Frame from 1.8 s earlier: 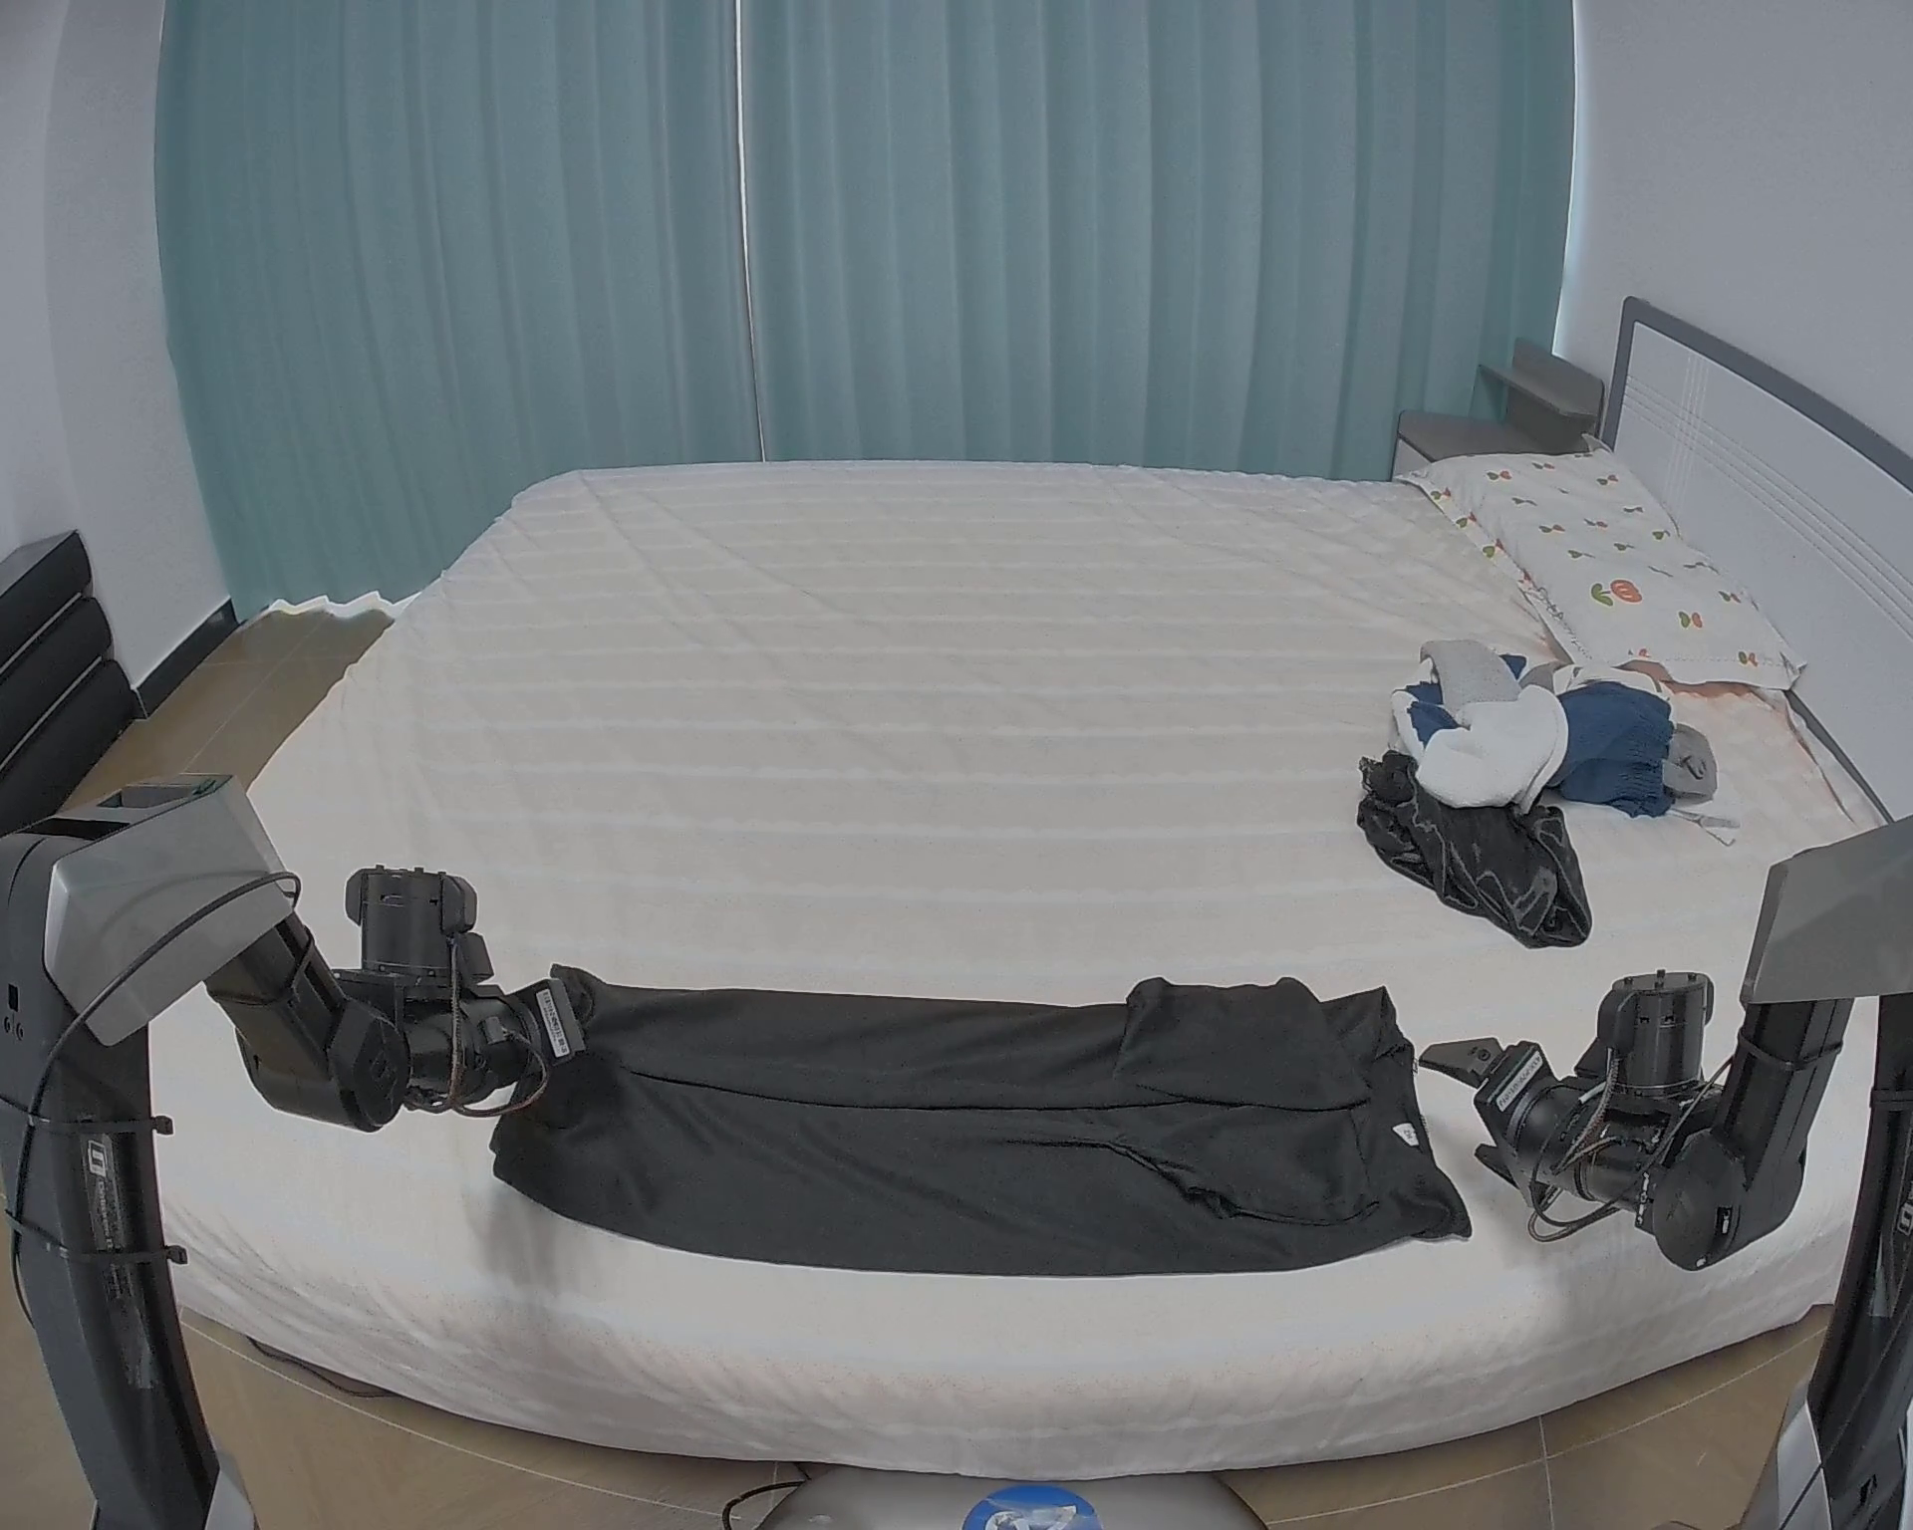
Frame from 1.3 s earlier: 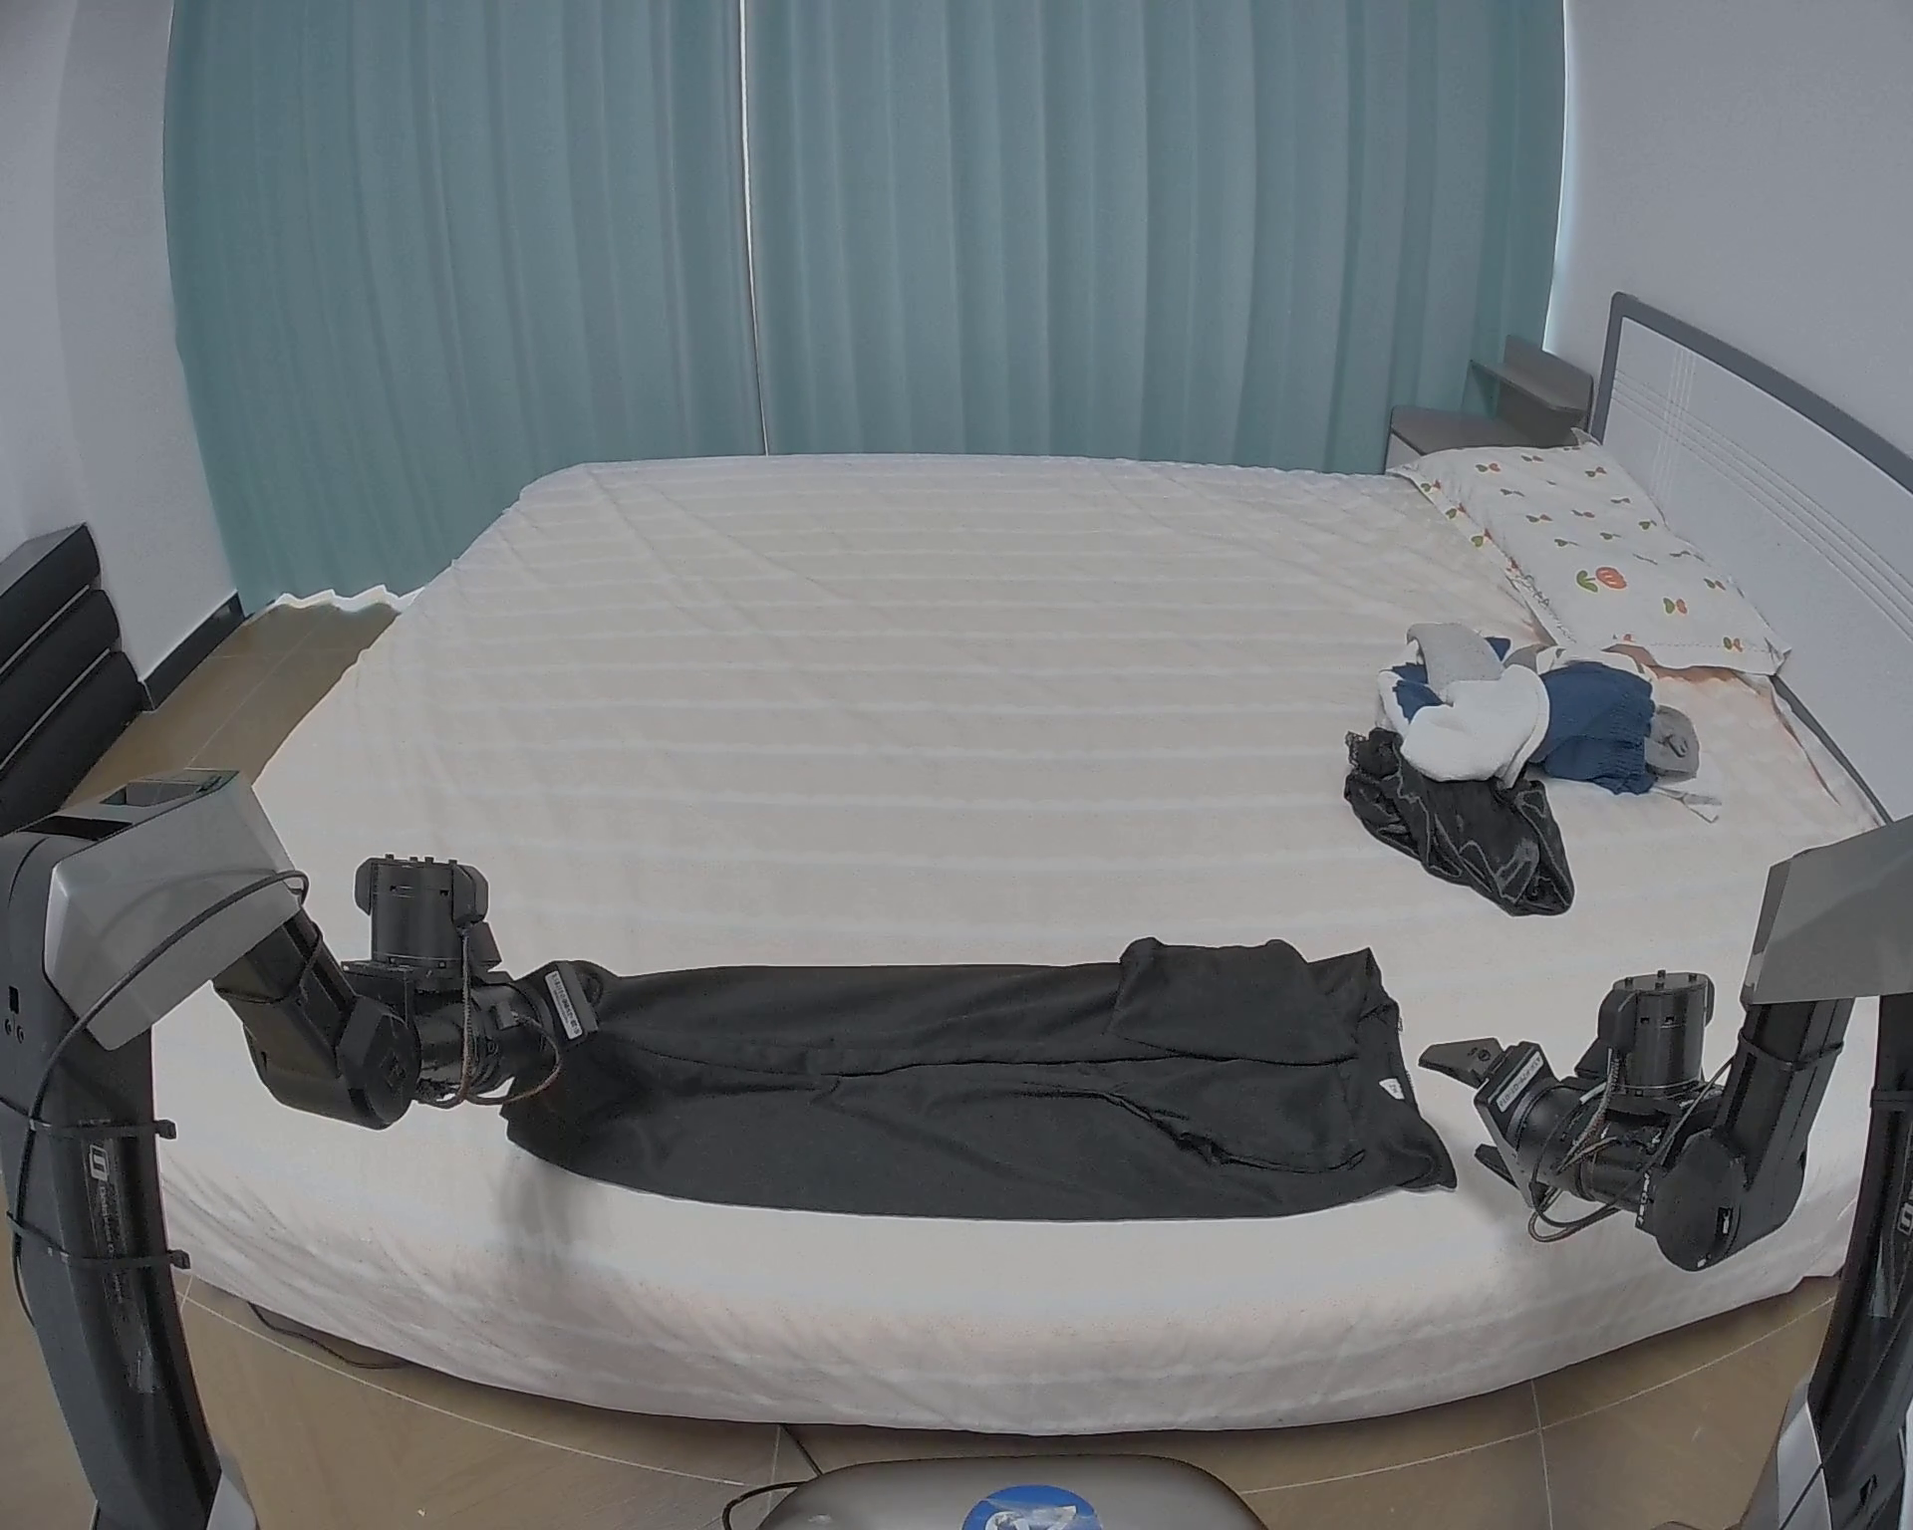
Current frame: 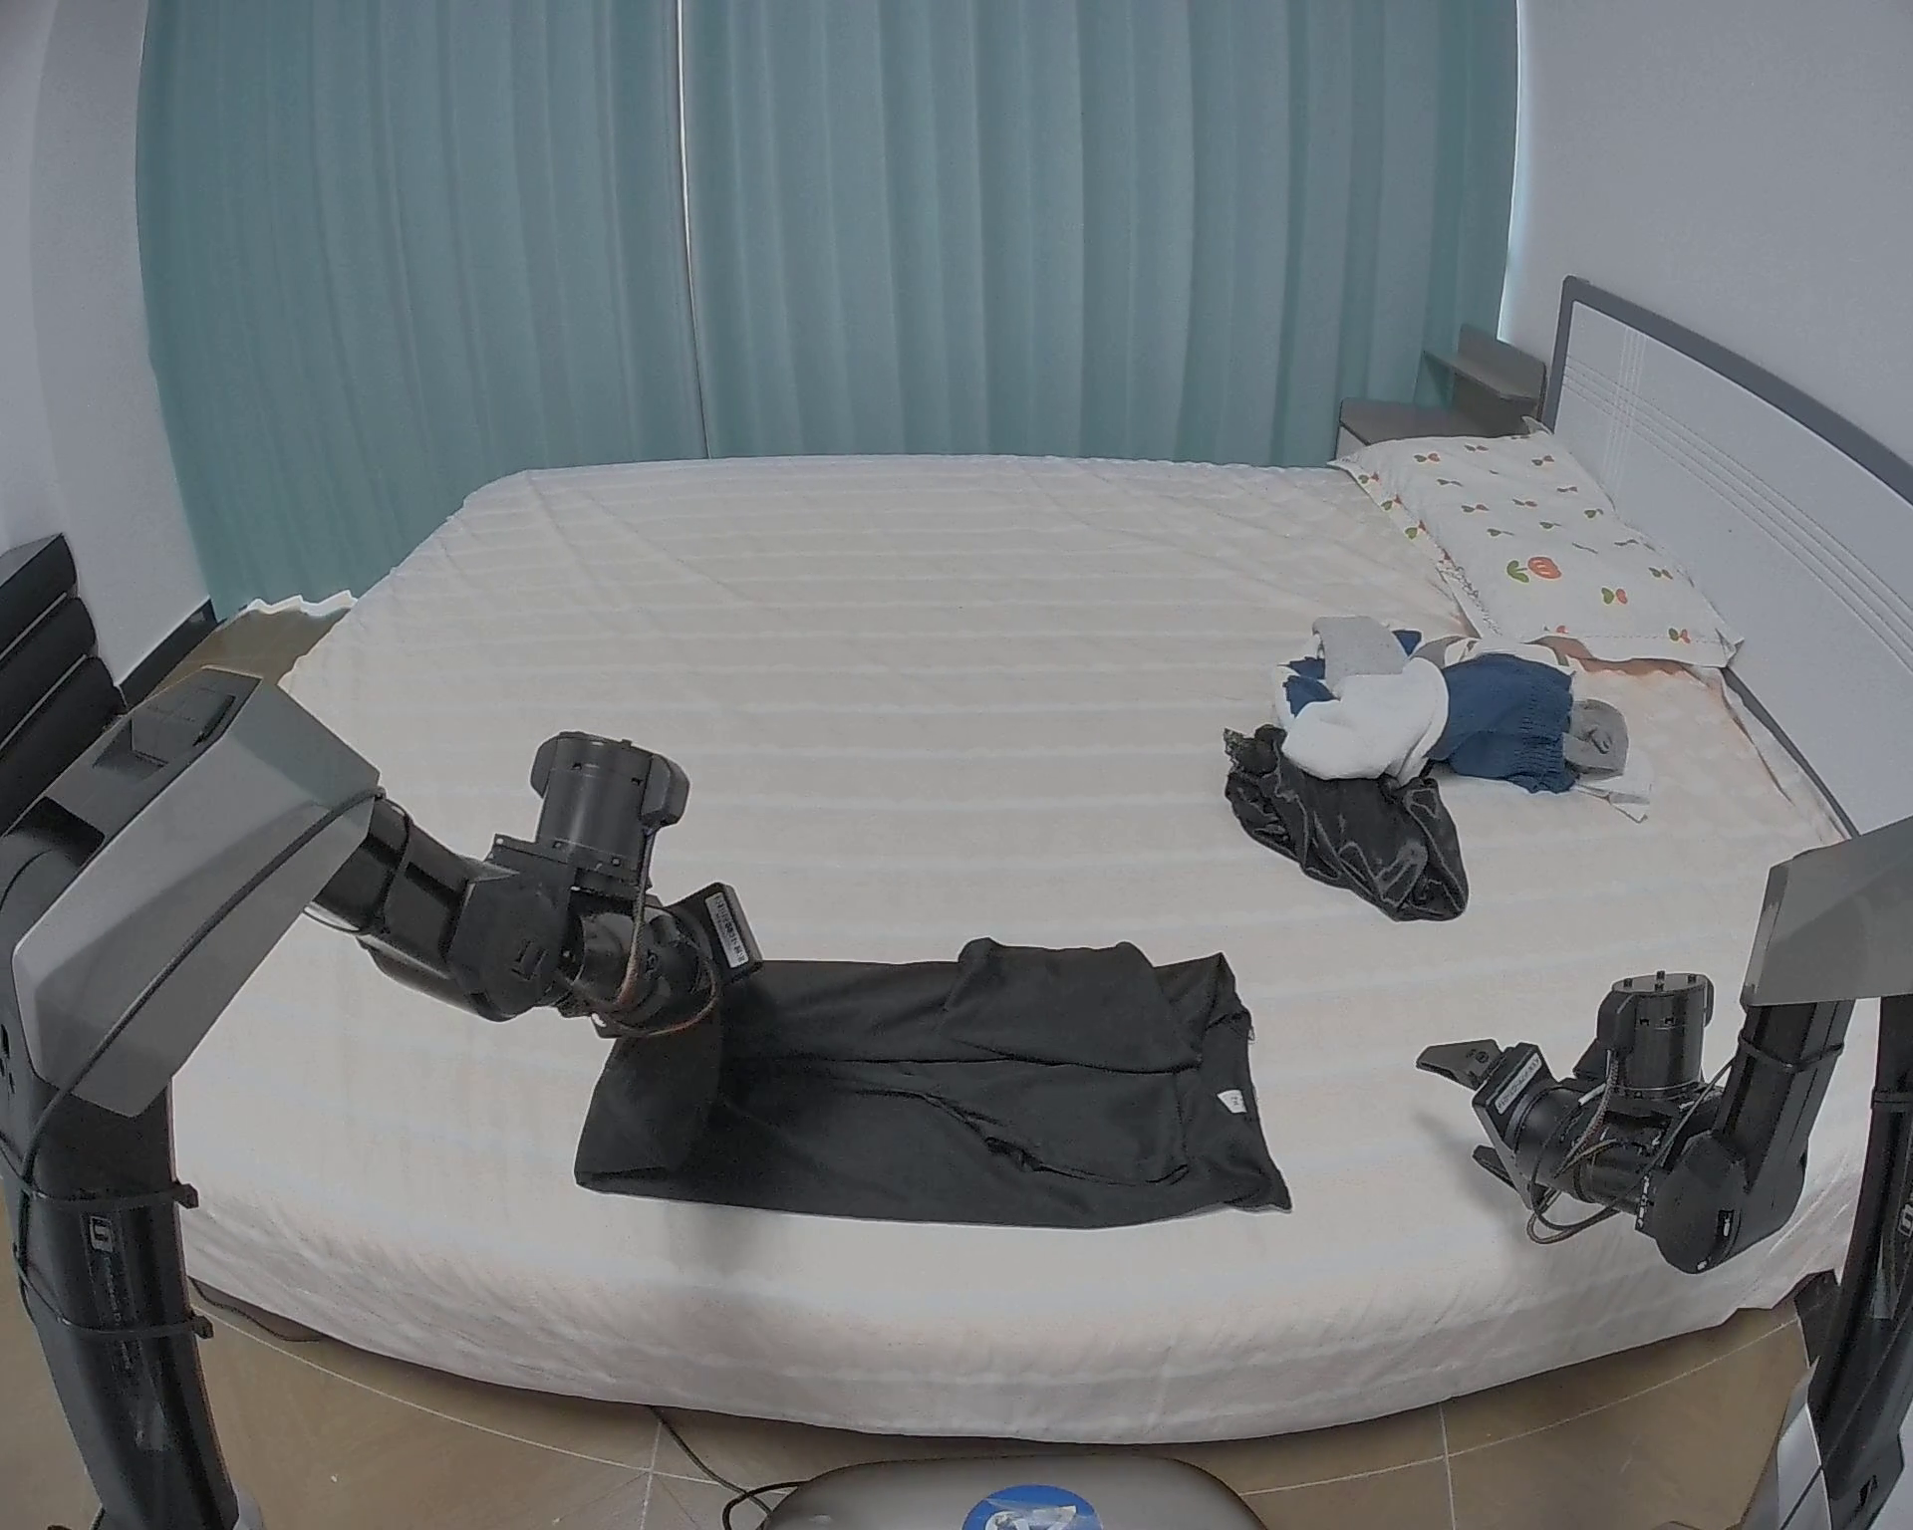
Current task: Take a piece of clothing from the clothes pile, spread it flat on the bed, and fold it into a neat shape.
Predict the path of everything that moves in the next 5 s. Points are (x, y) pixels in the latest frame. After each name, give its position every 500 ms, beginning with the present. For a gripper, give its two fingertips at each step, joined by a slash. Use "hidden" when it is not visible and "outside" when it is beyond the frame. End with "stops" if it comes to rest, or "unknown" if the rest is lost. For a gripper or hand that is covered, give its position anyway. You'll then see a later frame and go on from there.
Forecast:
black shirt: (933, 1088) (877, 1084) (821, 1080) (798, 1079) (798, 1079) (829, 1079) (880, 1079) (980, 1081) (1092, 1083) (1161, 1101) (1163, 1127)
robot's left gripper: (720, 971)/(731, 966) (826, 970)/(837, 964) (874, 981)/(885, 975) (869, 1012)/(982, 932) (789, 1012)/(891, 917) (644, 1024)/(722, 912) (602, 1029)/(667, 910) (581, 1042)/(643, 922) (571, 1045)/(632, 926) stops
robot's right gripper: (1430, 1048)/(1482, 1140) (1426, 1050)/(1478, 1142) (1422, 1053)/(1475, 1145) (1421, 1056)/(1474, 1147) (1423, 1056)/(1476, 1147) (1413, 1048)/(1469, 1136) (1352, 1037)/(1430, 1111) (1306, 1015)/(1396, 1080) (1251, 990)/(1349, 1052) (1230, 972)/(1327, 1036) (1202, 984)/(1301, 1046)

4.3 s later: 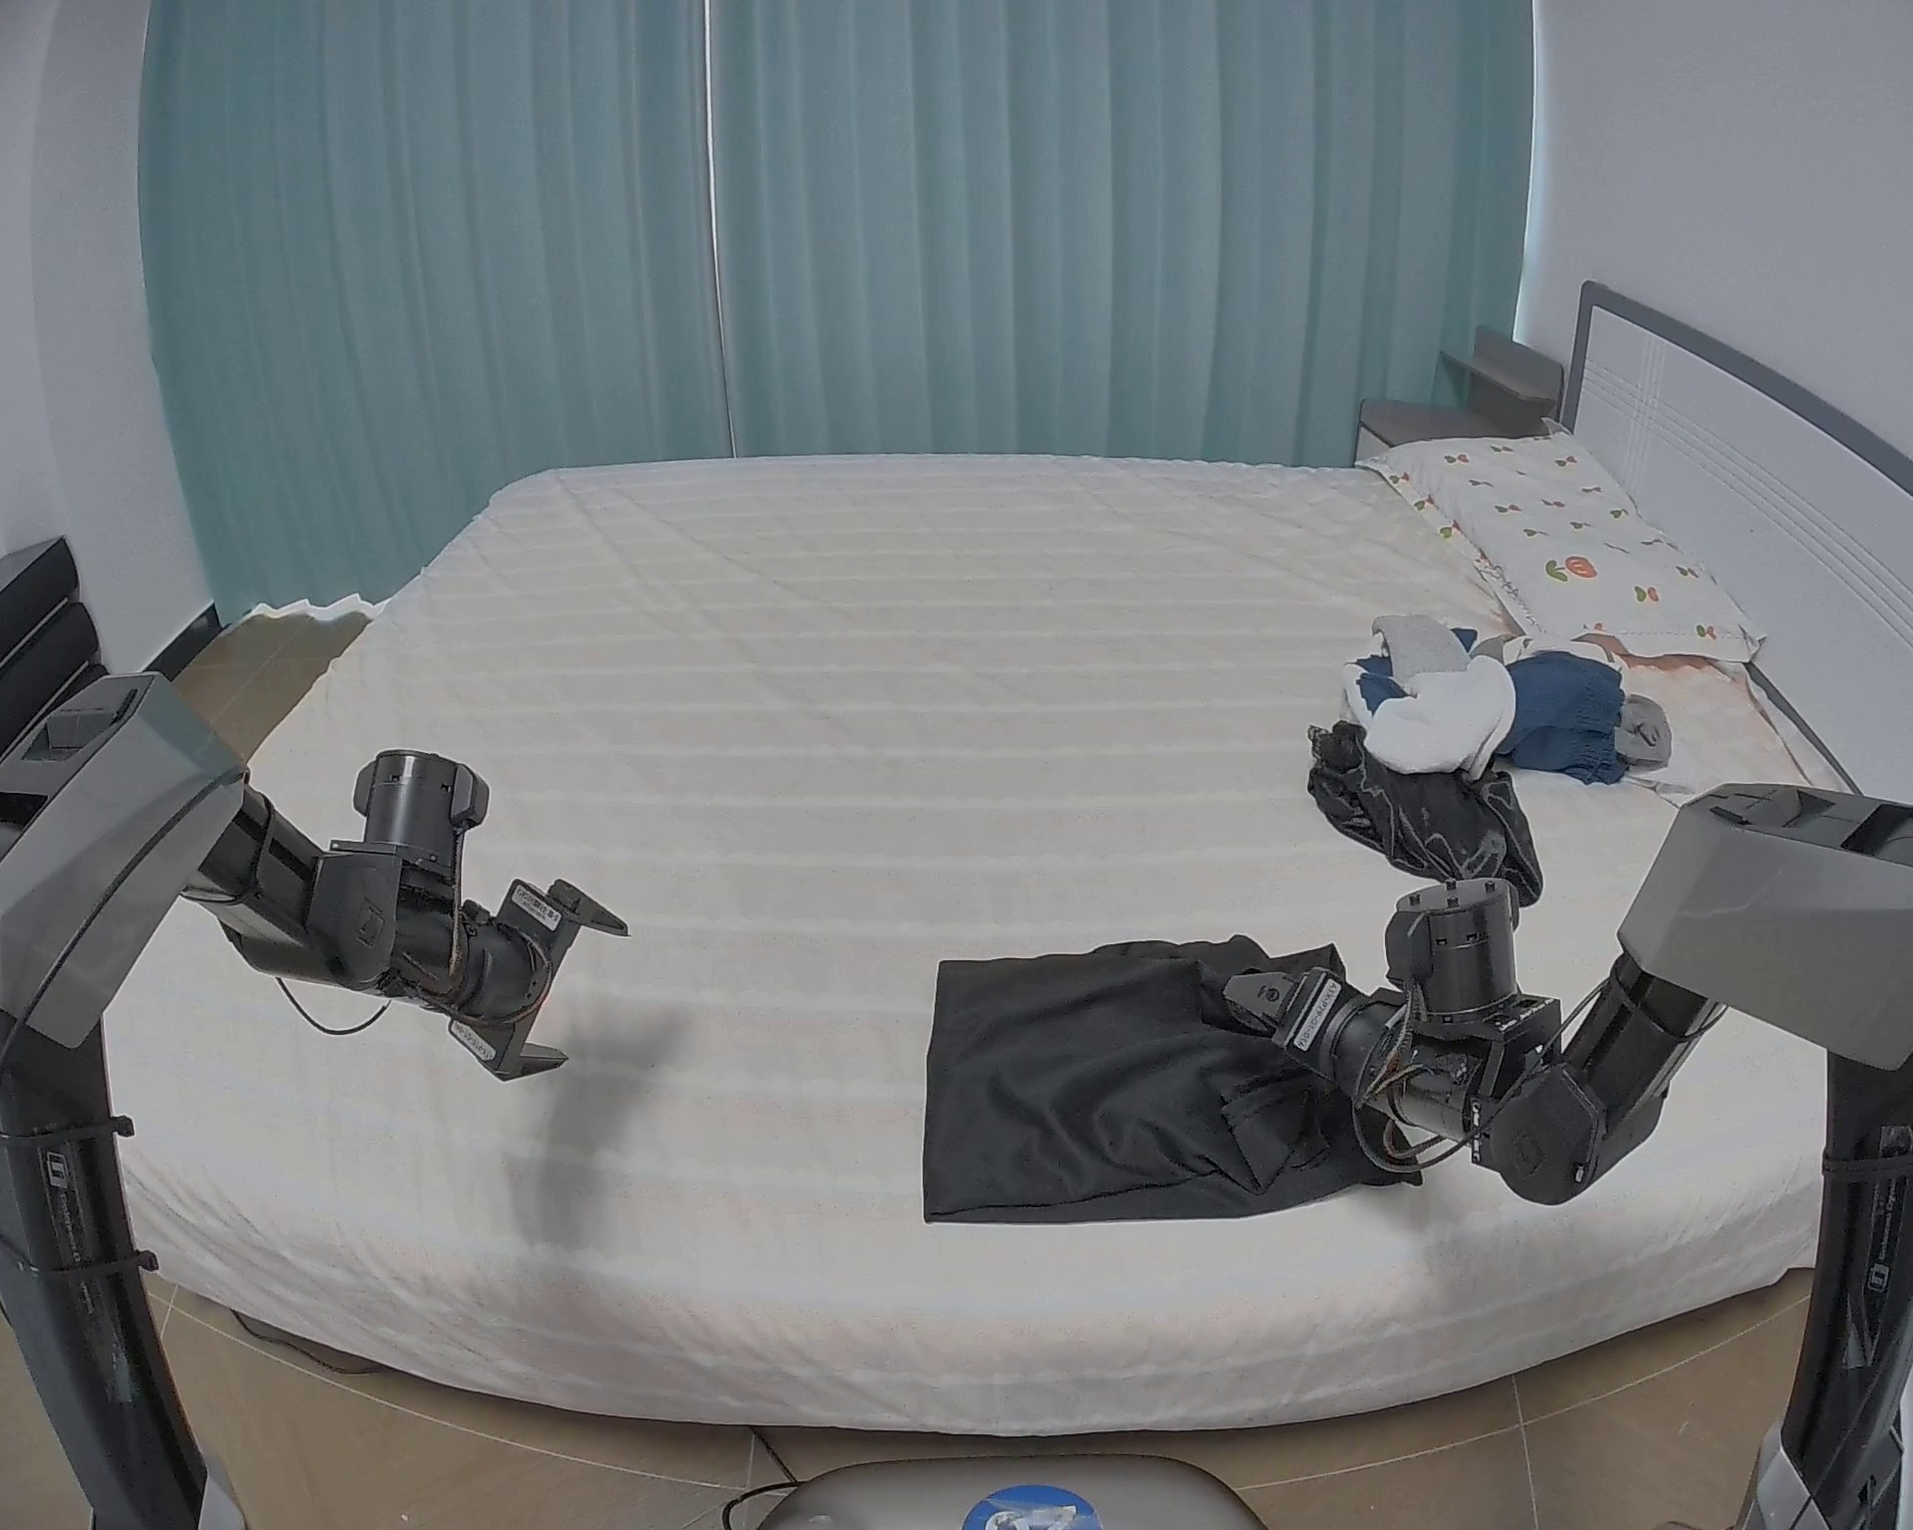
black shirt: (1160, 1085) (1163, 1127) stops
robot's right gripper: (1243, 975)/(1340, 1038) (1211, 975)/(1309, 1038) (1229, 997)/(1293, 1036) (1331, 985)/(1336, 989) (1361, 981)/(1370, 989) (1367, 948)/(1447, 1018) (1261, 1048)/(1374, 1088) (1227, 1114)/(1353, 1123) (1307, 1155)/(1434, 1158) (1415, 1174)/(1535, 1183) (1398, 1114)/(1505, 1139)

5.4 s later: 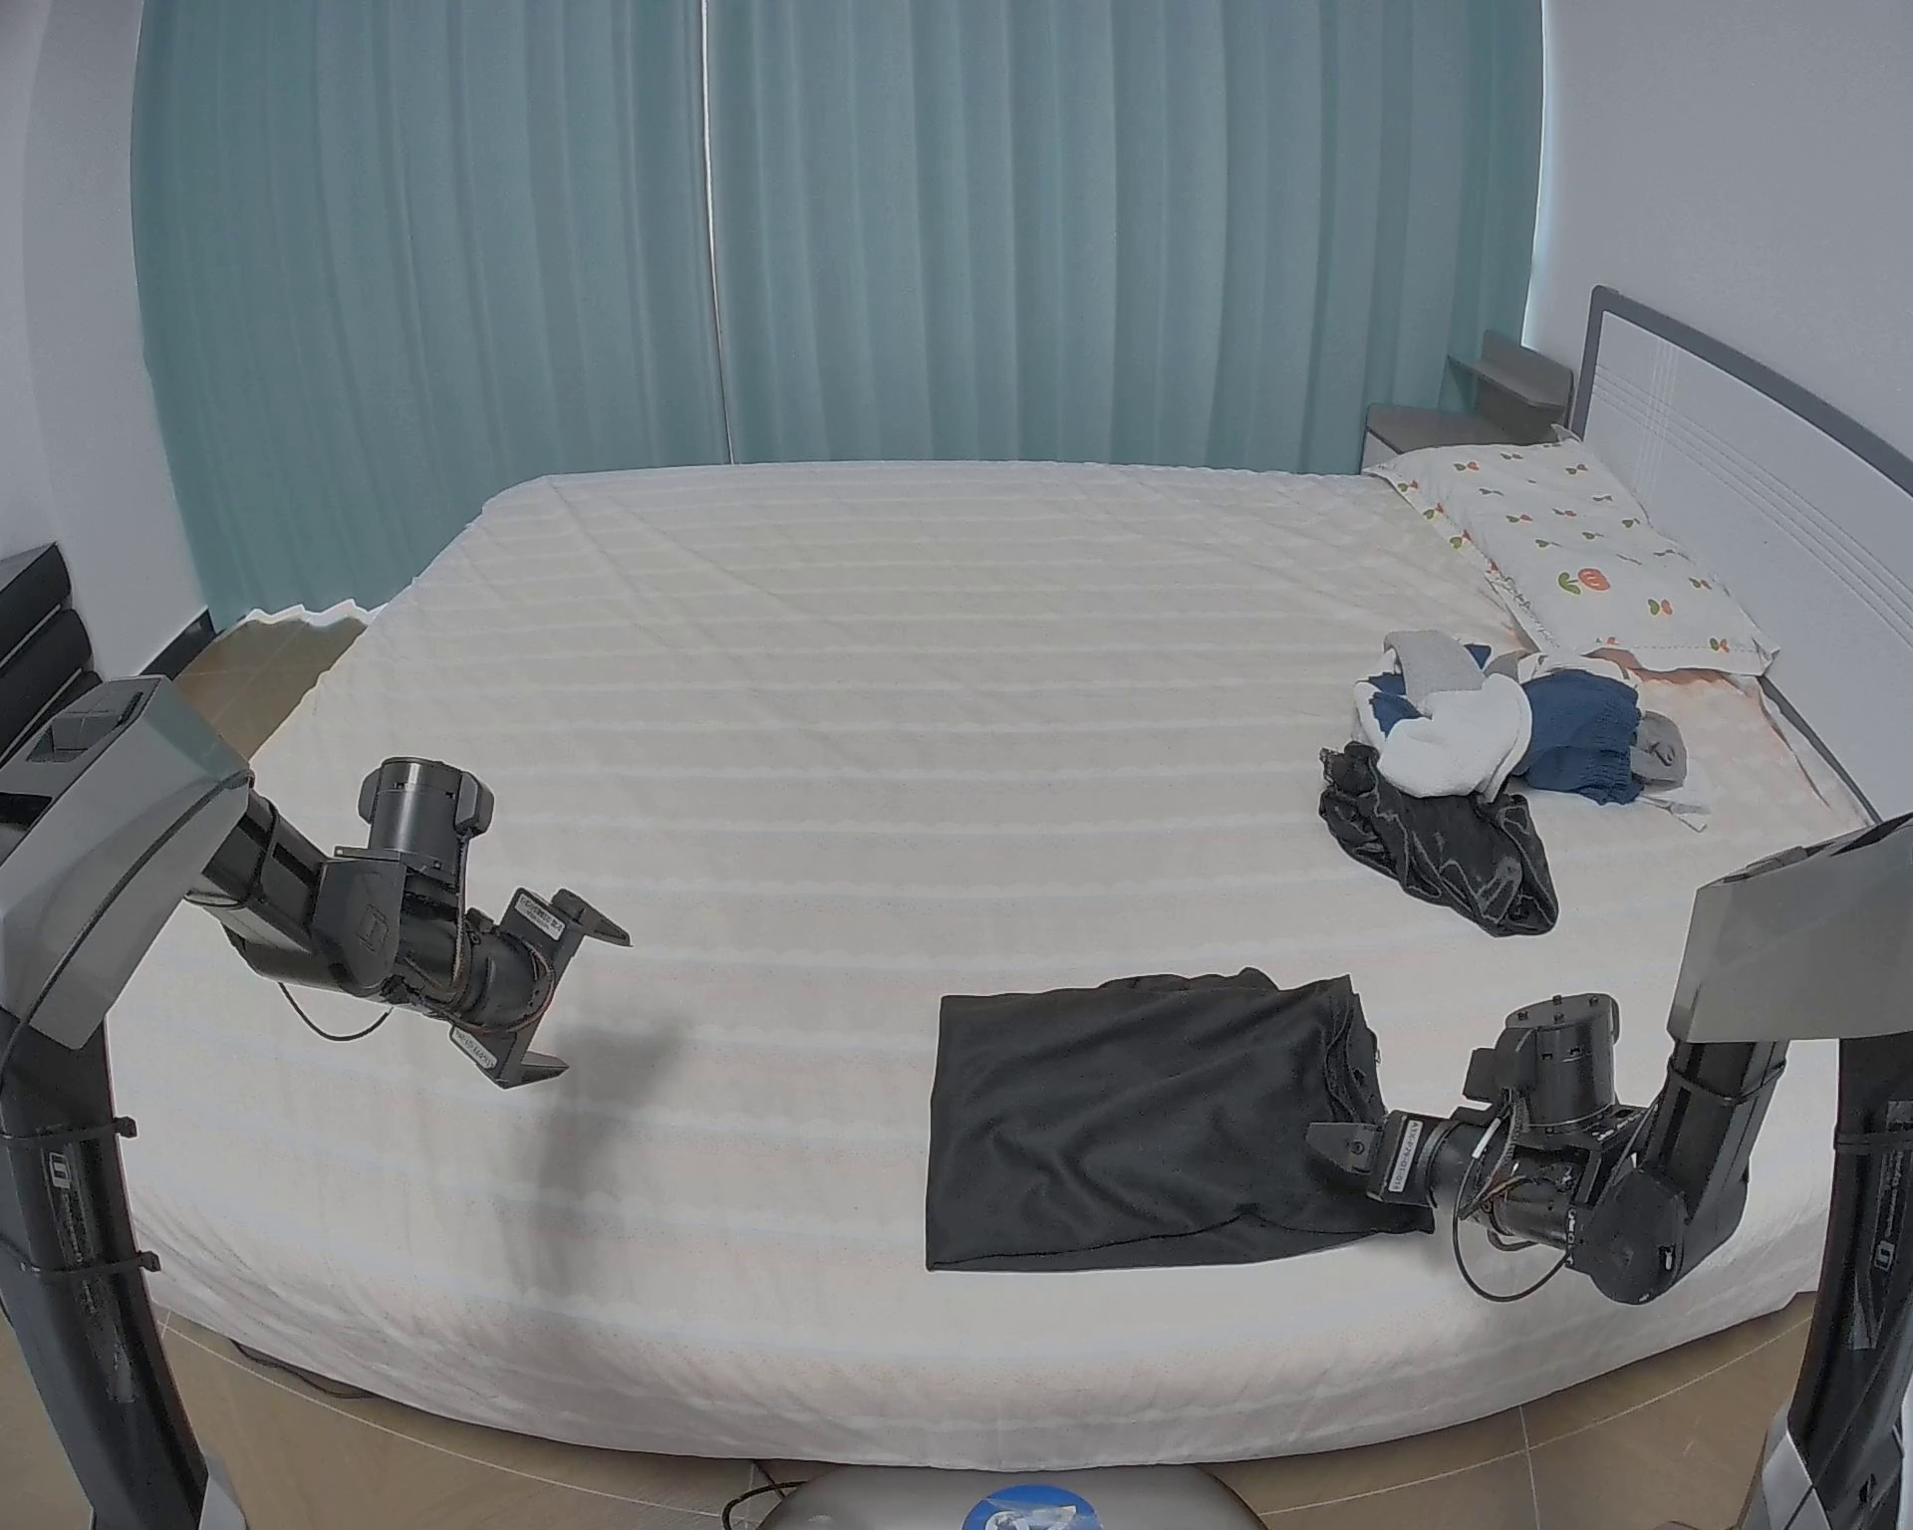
robot's right gripper: (1319, 1119)/(1426, 1137) (1344, 1151)/(1375, 1155) (1401, 1165)/(1407, 1166) (1424, 1177)/(1435, 1178) (1381, 1040)/(1473, 1077) (1318, 955)/(1398, 1016) (1362, 969)/(1366, 973) (1370, 956)/(1383, 969) (1368, 946)/(1442, 1017) (1348, 1013)/(1444, 1060) (1387, 1026)/(1480, 1075)

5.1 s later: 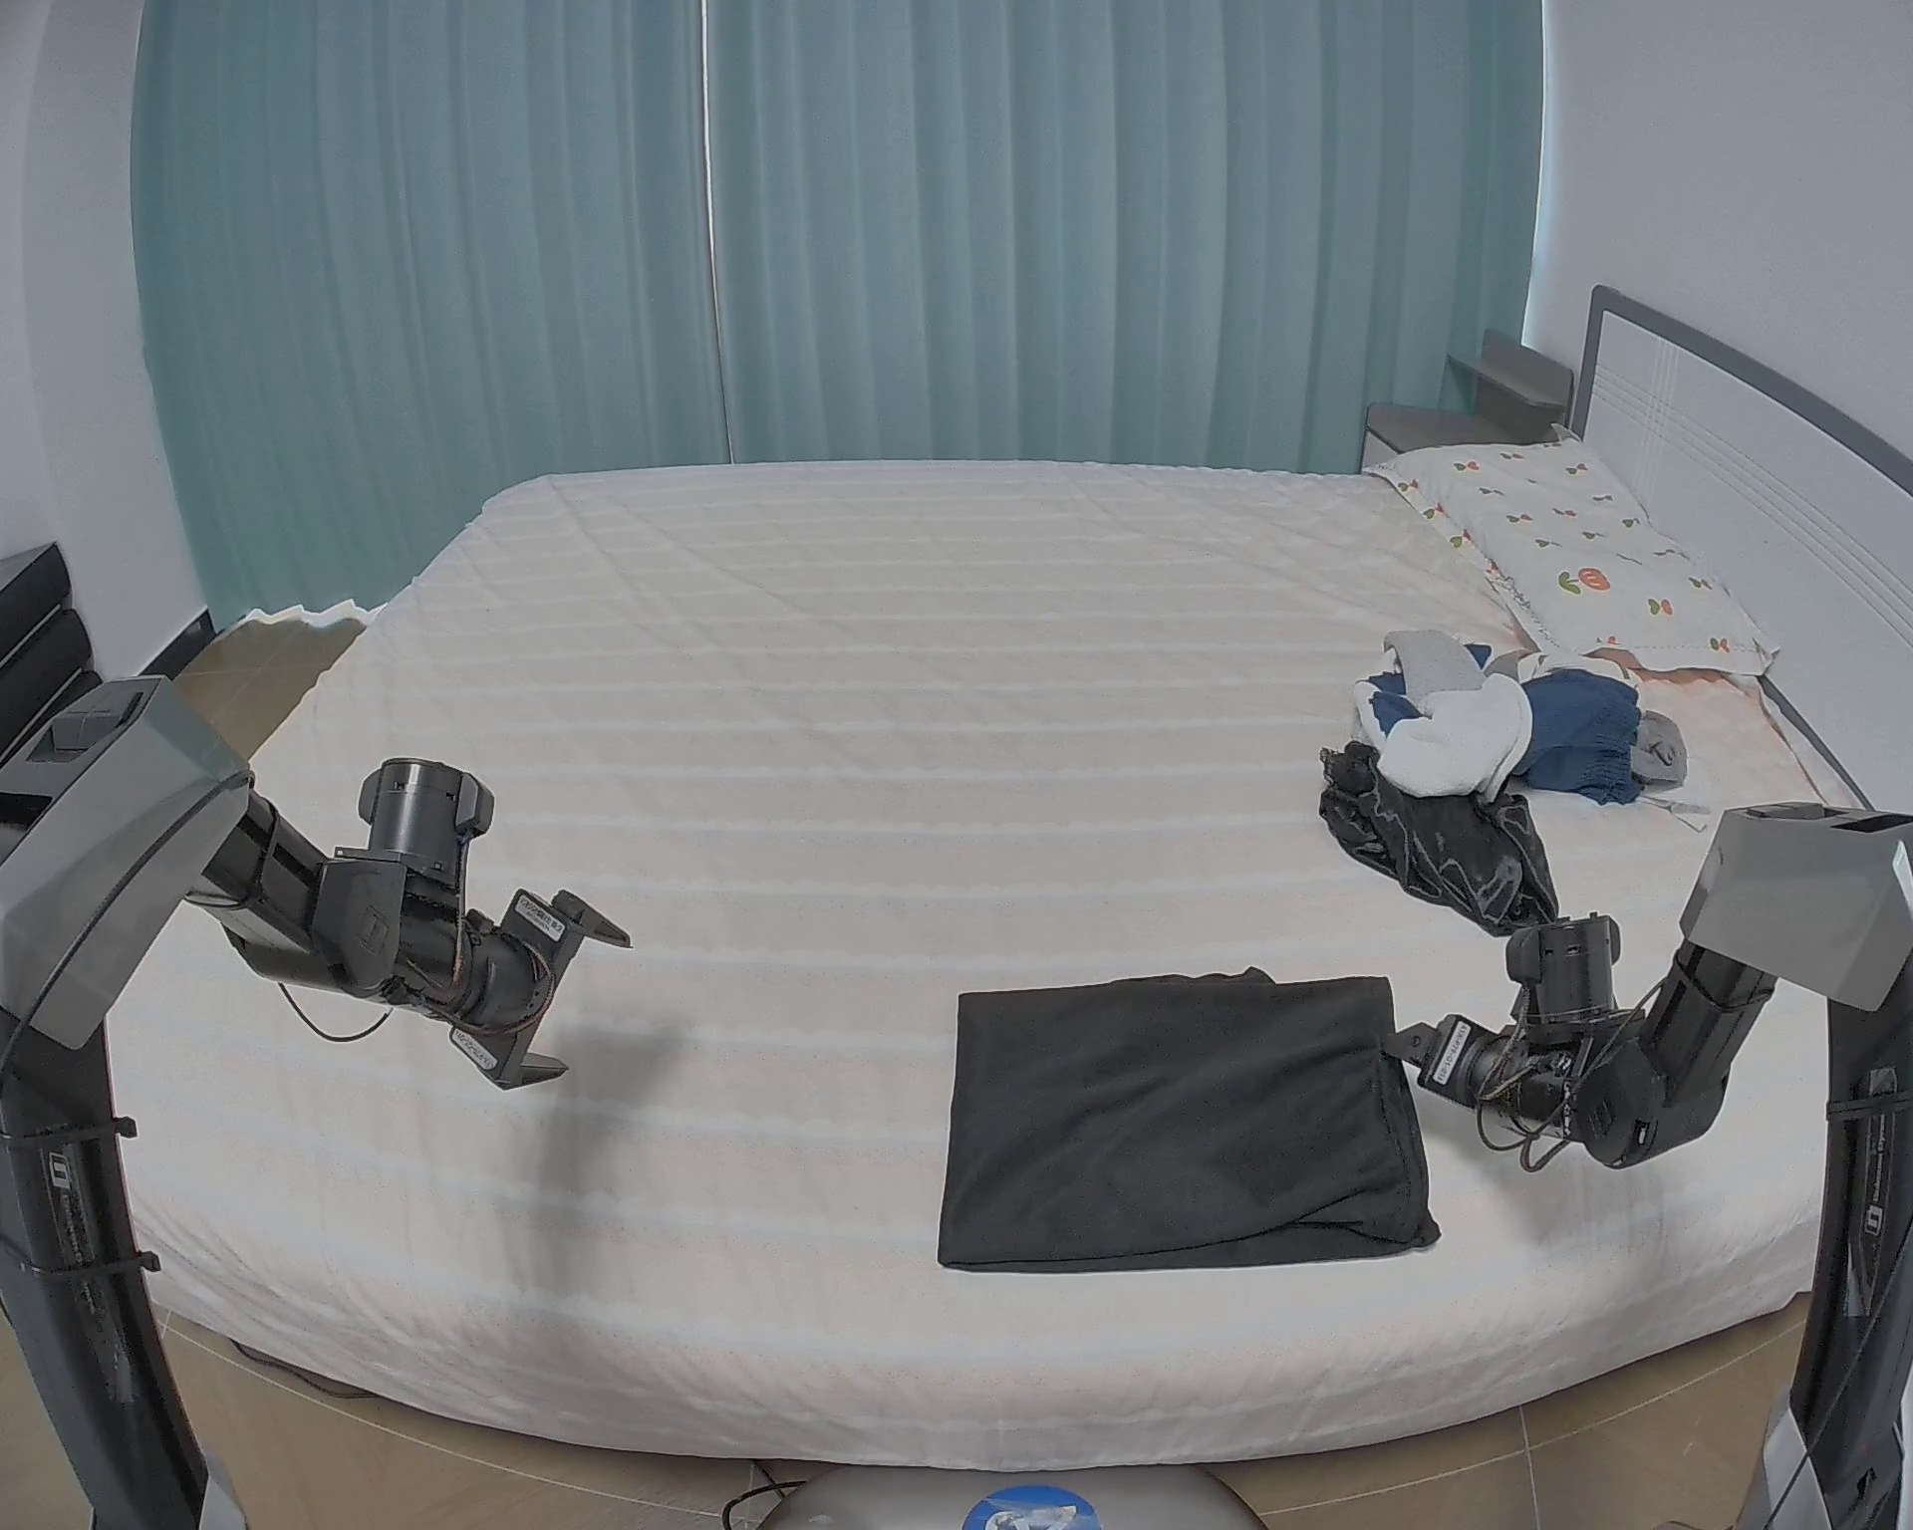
black shirt: (1181, 1124) (1181, 1124) (1181, 1124) (1181, 1124) (1181, 1124) (1182, 1124) (1184, 1124) (1183, 1110) (1171, 1088) (1120, 1093) (1013, 1101)
robot's left gripper: (568, 1061)/(627, 942) (568, 1061)/(627, 942) (567, 1061)/(627, 942) (568, 1061)/(627, 942) (568, 1061)/(627, 942) (568, 1061)/(627, 942) (568, 1062)/(627, 942) (571, 1067)/(632, 949) (577, 1051)/(636, 931) (599, 1049)/(661, 928) (621, 1054)/(686, 934)
robot's right gripper: (1399, 1034)/(1491, 1083) (1434, 1020)/(1520, 1073) (1381, 1111)/(1469, 1150) (1364, 1197)/(1449, 1212) (1364, 1211)/(1407, 1217) (1427, 1225)/(1431, 1225) (1423, 1243)/(1470, 1245) (1429, 1142)/(1491, 1197) (1430, 1078)/(1472, 1159) stops

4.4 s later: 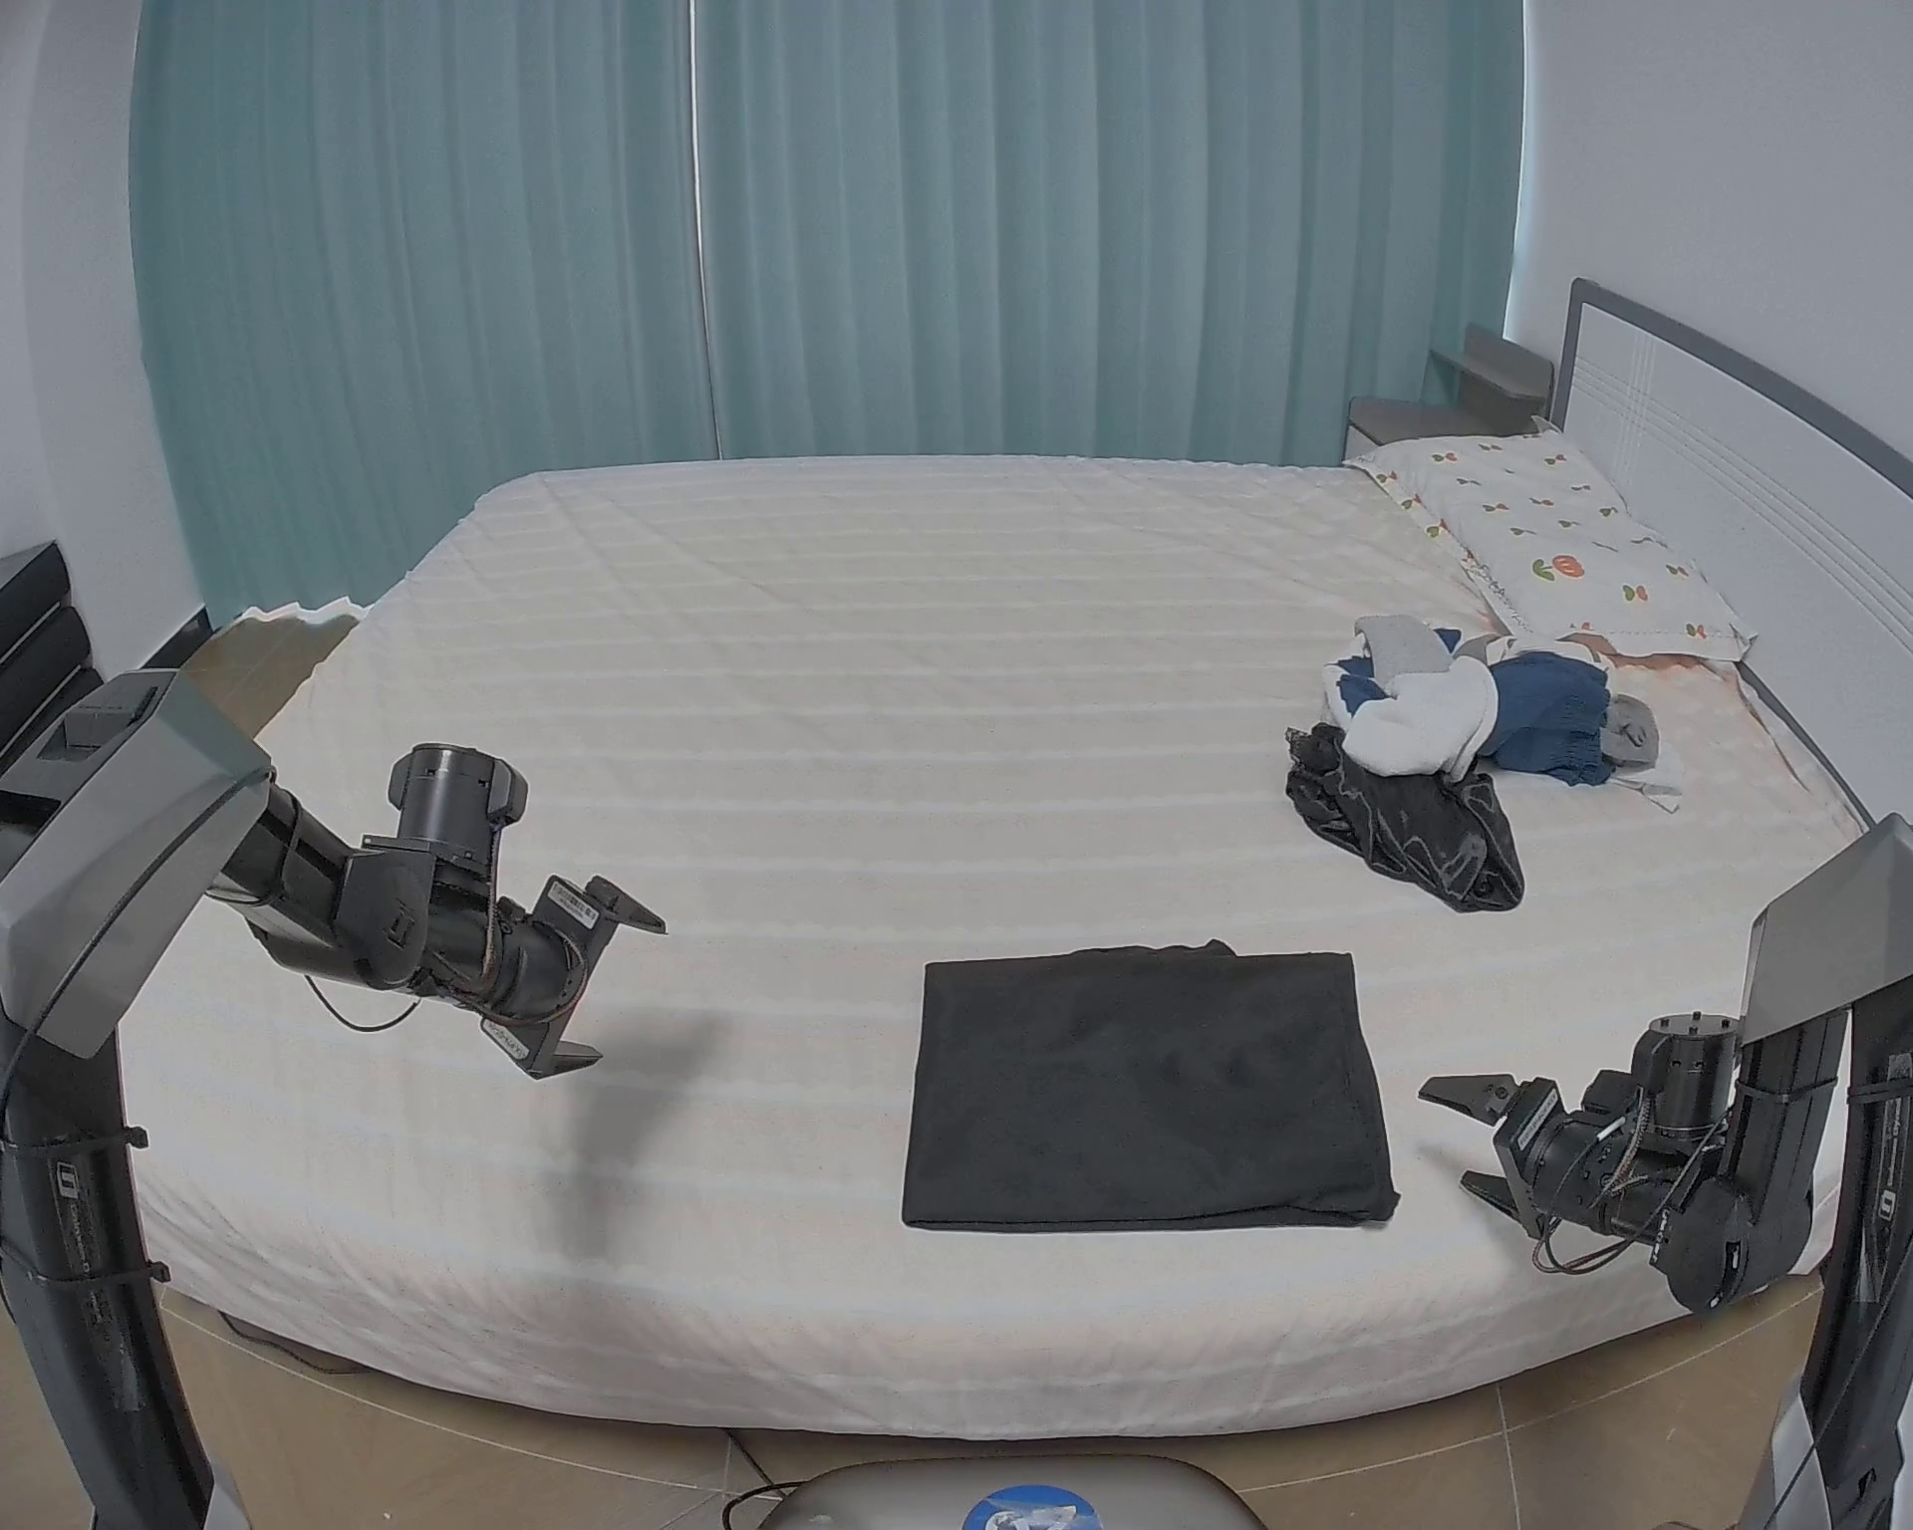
black shirt: (1145, 1091) (1019, 1100) (989, 1106) (959, 1112) (930, 1118) stops
robot's left gripper: (596, 1048)/(658, 928) (615, 1052)/(679, 931) (630, 1062)/(714, 960) (672, 1069)/(776, 1011) (692, 1086)/(793, 1034) (730, 1071)/(739, 1066) (723, 1075)/(730, 1072) (719, 1073)/(726, 1069) (712, 1073)/(718, 1069) (702, 1080)/(708, 1076) (701, 1086)/(707, 1082)

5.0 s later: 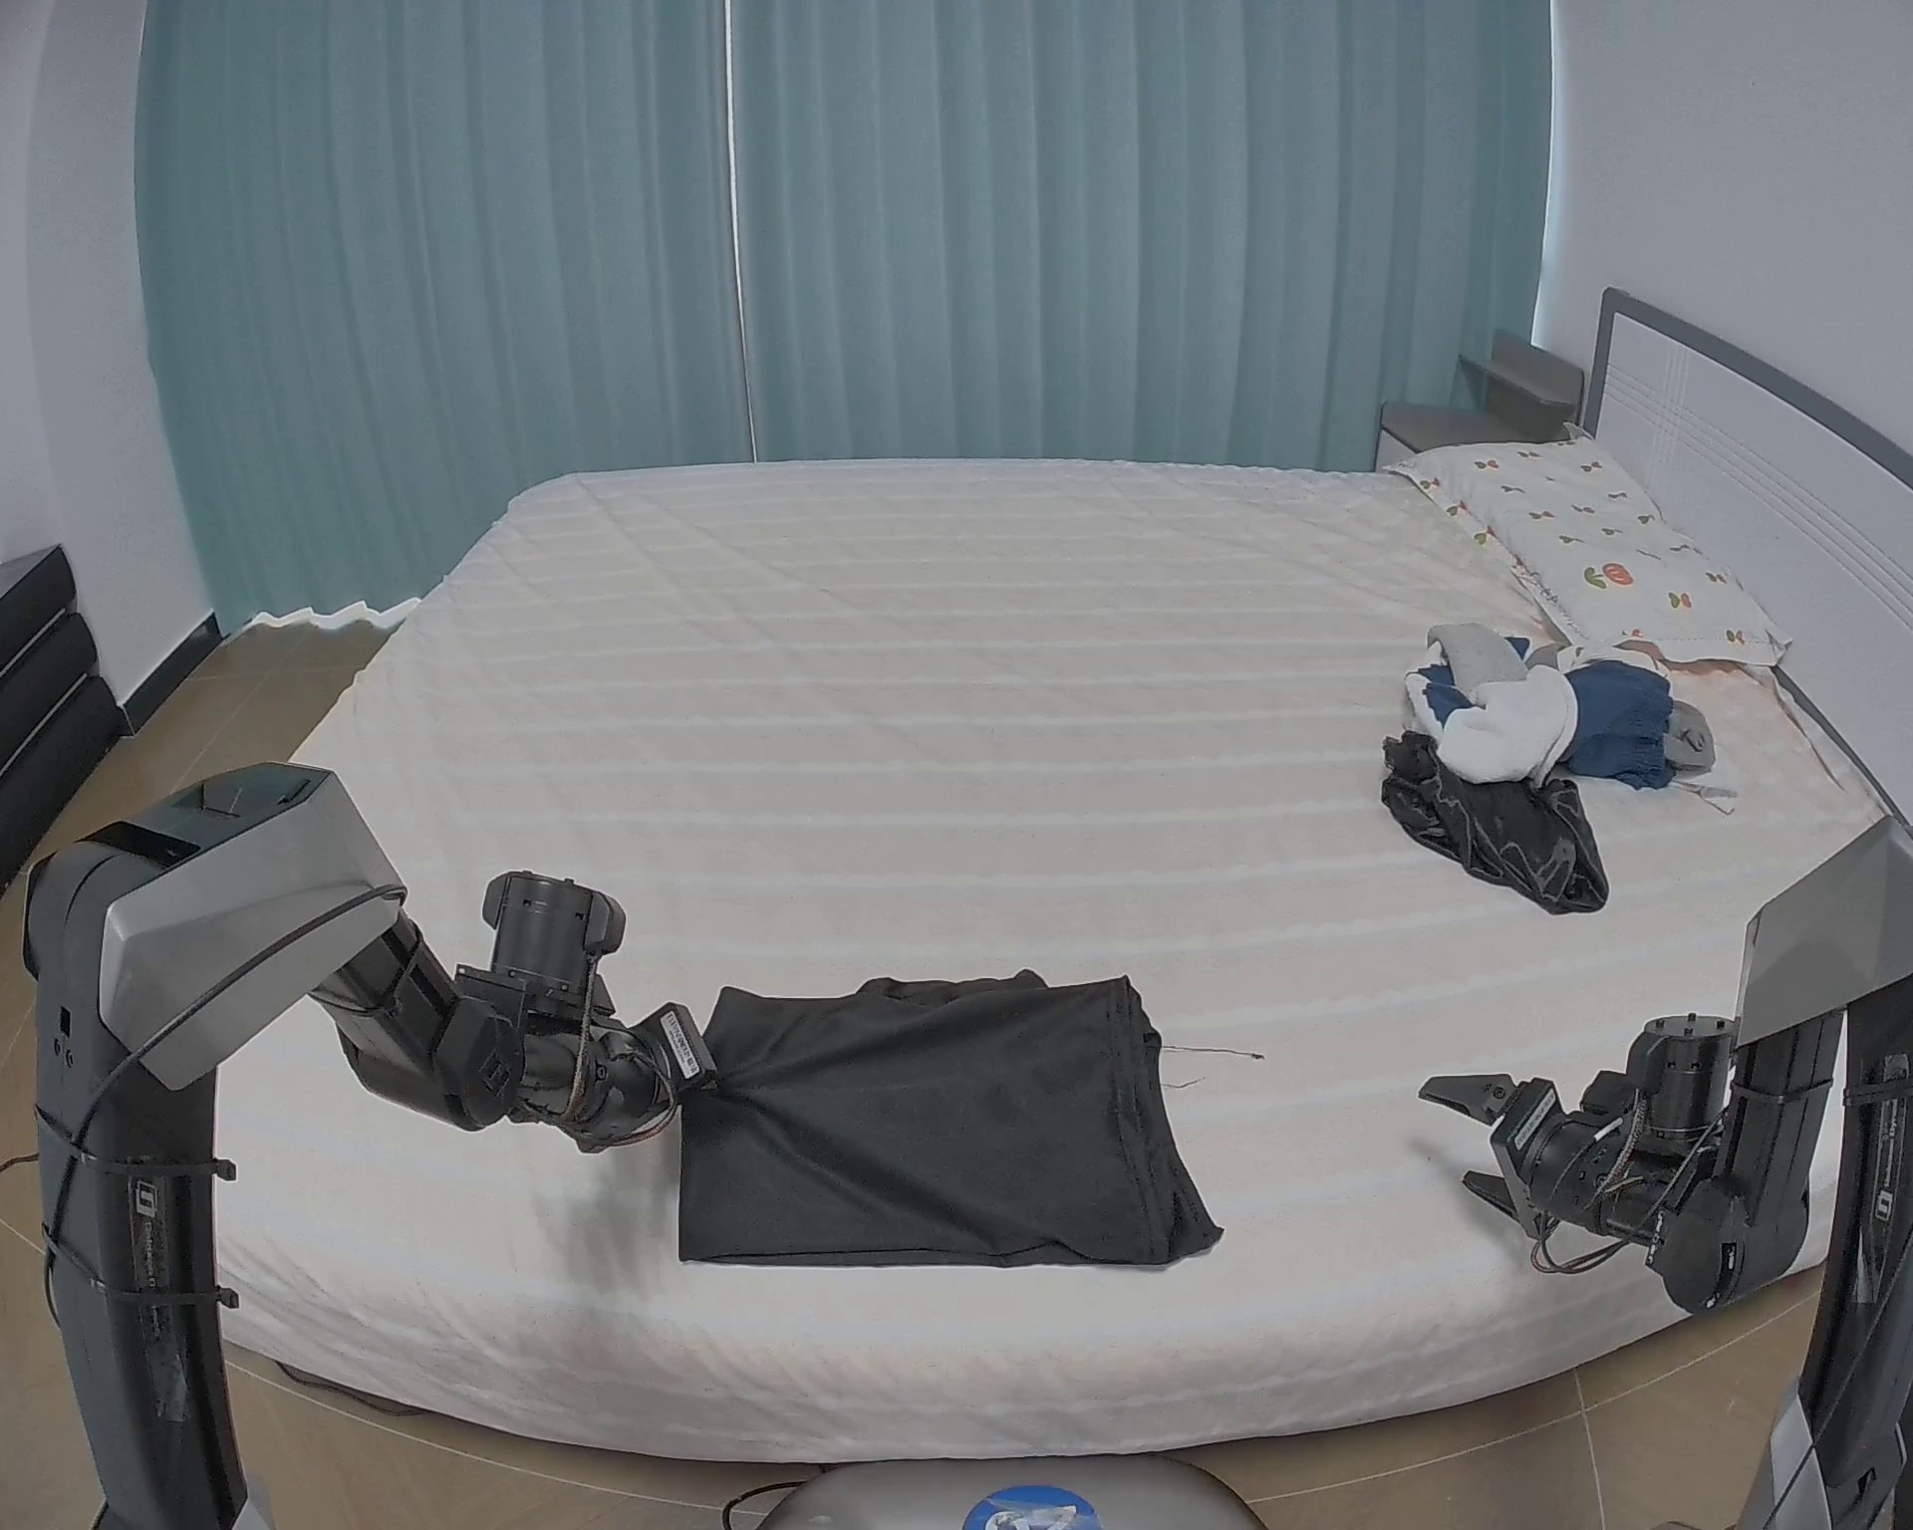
robot's left gripper: (701, 1086)/(707, 1082) (705, 1103)/(712, 1099) (669, 1092)/(770, 1025) (702, 1050)/(799, 981) (721, 1019)/(726, 1015) (703, 1011)/(708, 1007) (695, 1015)/(700, 1010) (699, 1016)/(704, 1012) (708, 1017)/(713, 1012) (714, 1017)/(725, 1007) (681, 1055)/(769, 977)
robot's right gripper: (1430, 1079)/(1470, 1167) (1430, 1079)/(1470, 1166) (1385, 1069)/(1434, 1150) (1303, 1058)/(1363, 1131) (1266, 1063)/(1334, 1131) (1207, 1017)/(1287, 1085) (1090, 971)/(1187, 1024) (1111, 985)/(1134, 994) (1154, 968)/(1159, 970) (1156, 978)/(1162, 981) (1123, 962)/(1202, 999)

